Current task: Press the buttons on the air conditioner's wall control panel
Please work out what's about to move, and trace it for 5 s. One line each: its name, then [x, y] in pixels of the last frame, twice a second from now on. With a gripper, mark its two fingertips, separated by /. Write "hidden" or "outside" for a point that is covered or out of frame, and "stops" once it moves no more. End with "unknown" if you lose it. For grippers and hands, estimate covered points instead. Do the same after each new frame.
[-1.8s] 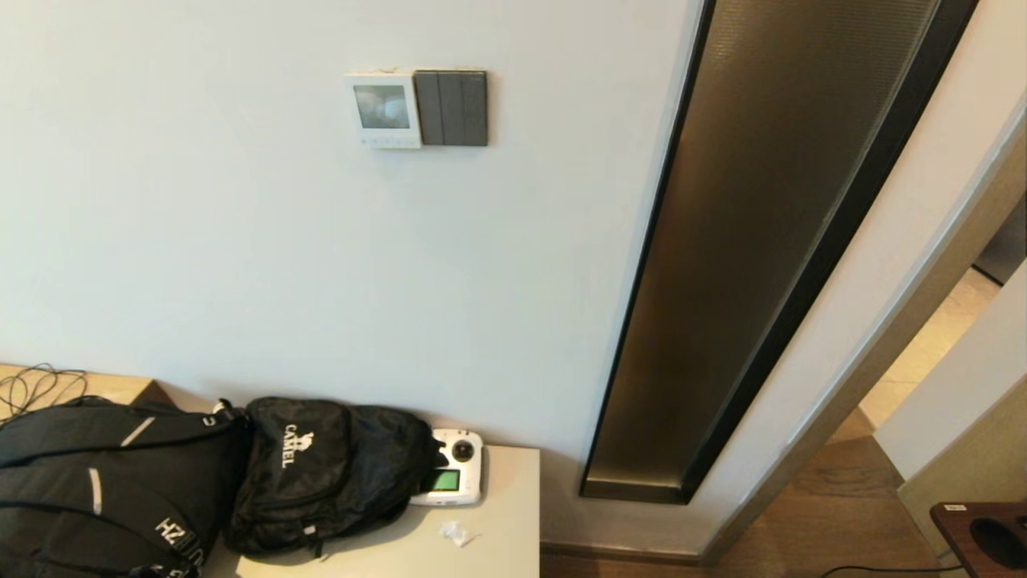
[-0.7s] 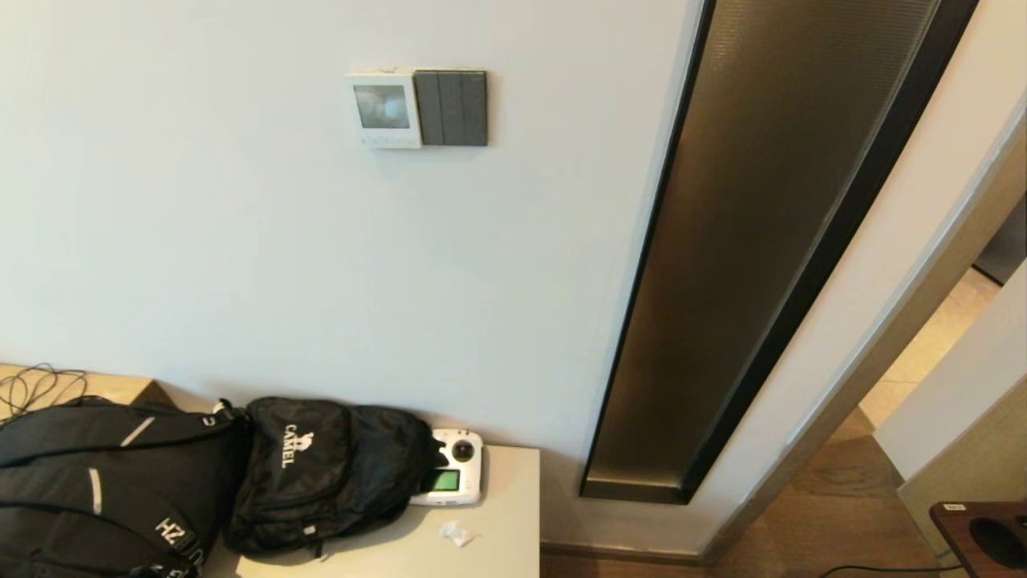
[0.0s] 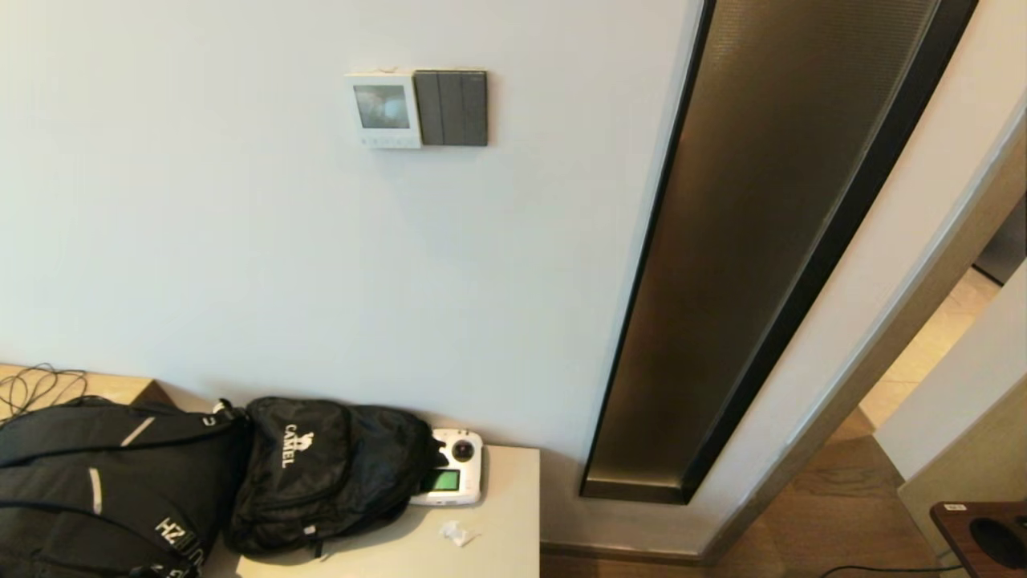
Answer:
robot's left gripper: outside [52, 113]/[54, 113] [300, 82]/[301, 82] [401, 86]/[403, 85] [427, 125]/[429, 125] [435, 137]/[436, 136] [422, 131]/[423, 131] [407, 126]/[408, 125] [410, 133]/[411, 133] [412, 137]/[413, 136] [392, 123]/[394, 123]

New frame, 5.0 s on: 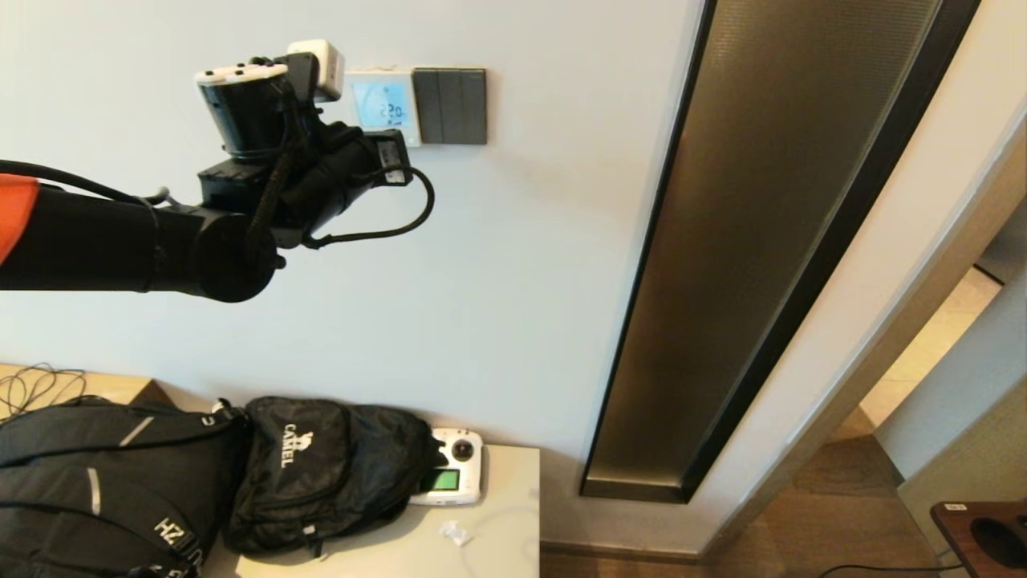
robot's left gripper: [392, 123]/[394, 123] [366, 117]/[367, 117] [372, 131]/[374, 131] [360, 133]/[362, 133] [362, 132]/[364, 132] [367, 136]/[368, 136] [369, 137]/[371, 137] [363, 136]/[364, 136] [362, 130]/[363, 130] [367, 134]/[368, 134] [375, 137]/[376, 137]

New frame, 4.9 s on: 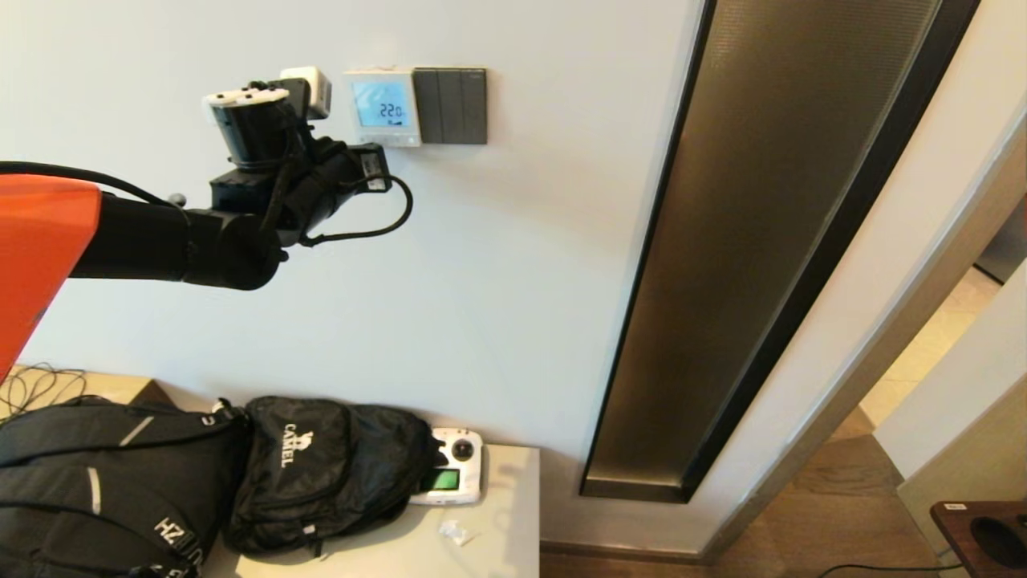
robot's left gripper: [373, 136]/[374, 136] [377, 138]/[378, 138] [373, 143]/[375, 143] [366, 134]/[367, 134] [373, 133]/[374, 133] [384, 136]/[385, 136] [389, 136]/[390, 136] [386, 132]/[387, 132] [350, 133]/[351, 132] [261, 193]/[263, 193] [117, 274]/[120, 274]

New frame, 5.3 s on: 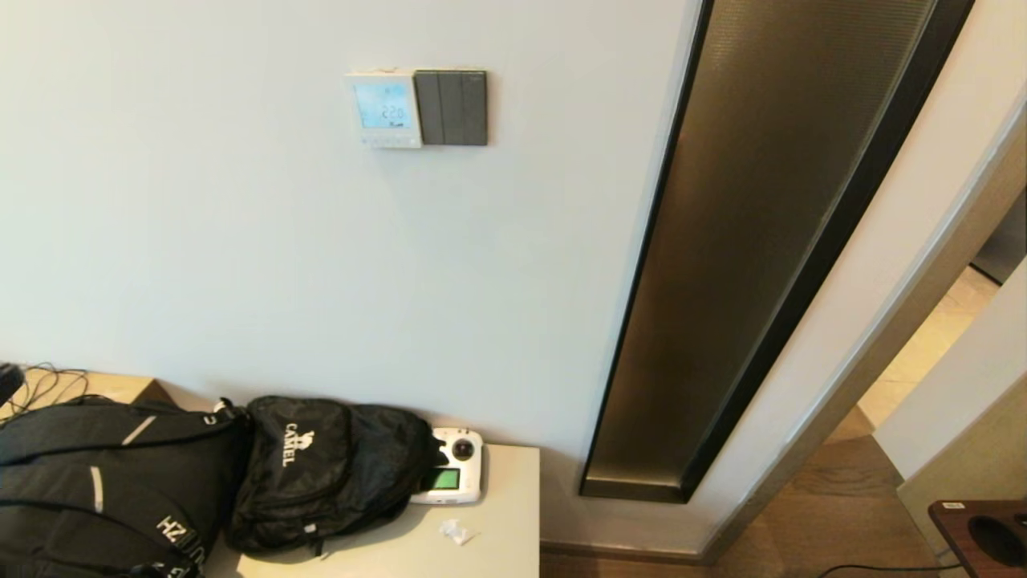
robot's left gripper: outside outside outside [52, 545]/[54, 545] outside outside outside outside outside stops

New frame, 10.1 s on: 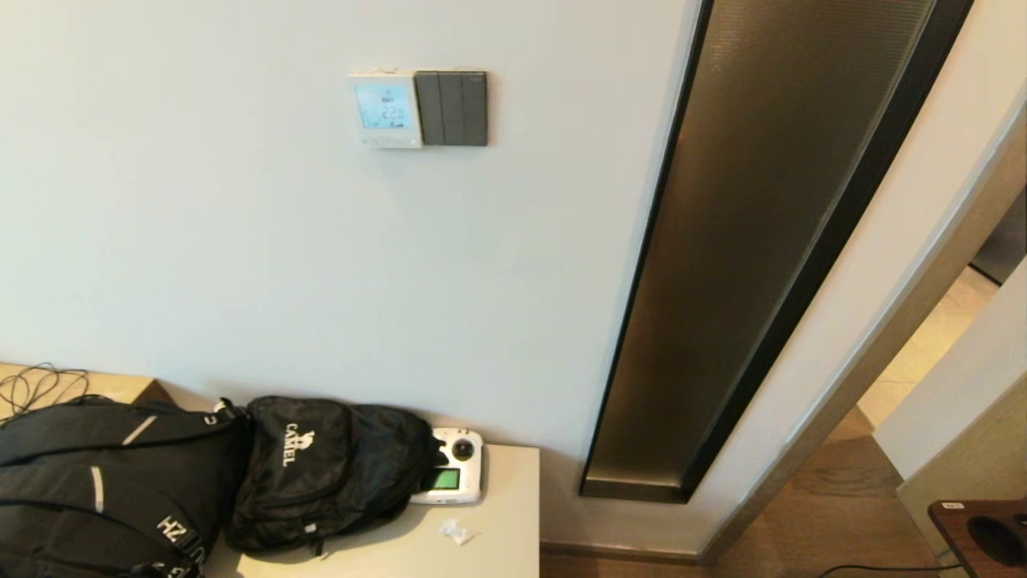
robot's left gripper: outside outside [123, 131]/[126, 131] [286, 81]/[288, 81] [375, 95]/[377, 95] [412, 117]/[414, 117] [424, 127]/[425, 127] [415, 124]/[417, 124] [410, 136]/[412, 136] stops

